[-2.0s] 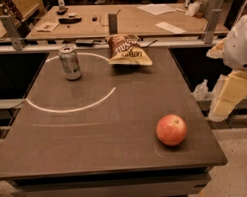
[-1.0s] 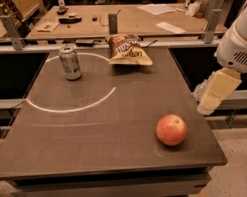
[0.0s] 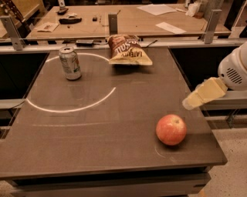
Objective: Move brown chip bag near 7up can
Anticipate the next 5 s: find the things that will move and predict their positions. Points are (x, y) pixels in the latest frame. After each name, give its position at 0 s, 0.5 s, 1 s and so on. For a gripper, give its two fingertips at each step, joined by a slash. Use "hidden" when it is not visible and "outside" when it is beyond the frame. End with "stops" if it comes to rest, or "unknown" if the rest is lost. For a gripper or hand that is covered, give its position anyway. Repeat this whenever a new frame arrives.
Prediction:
robot gripper: (185, 105)/(229, 62) (184, 101)/(233, 69) (182, 94)/(232, 67) (181, 88)/(230, 65) (179, 86)/(228, 63) (170, 81)/(214, 61) (162, 77)/(202, 59) (152, 77)/(189, 57) (146, 78)/(181, 55) (142, 79)/(176, 53) (138, 80)/(169, 51)

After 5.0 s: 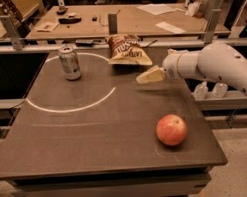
brown chip bag: (128, 50) (128, 50) (128, 50) (128, 50) (127, 50) (126, 49) (123, 49) (123, 49) (126, 47) (126, 45) (123, 45)
robot gripper: (138, 80)/(169, 51) (133, 77)/(164, 49) (127, 74)/(159, 46) (122, 73)/(153, 45) (117, 73)/(147, 47) (116, 72)/(143, 48) (119, 67)/(137, 51) (121, 63)/(132, 53) (126, 60)/(133, 53) (129, 57)/(134, 49) (129, 54)/(134, 46)

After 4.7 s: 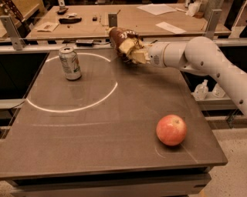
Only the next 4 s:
brown chip bag: (126, 45) (121, 45) (115, 45) (109, 47) (102, 48) (94, 49) (86, 53) (86, 57) (86, 60)
silver 7up can: (70, 63) (70, 63) (70, 63) (70, 63) (70, 63) (68, 64) (61, 66) (58, 67) (54, 70)
robot gripper: (130, 56)/(134, 48) (129, 53)/(133, 45) (126, 52)/(130, 45) (121, 53)/(125, 45) (115, 53)/(119, 45) (108, 55)/(112, 47) (100, 59)/(104, 51) (100, 61)/(104, 53) (99, 64)/(103, 55)

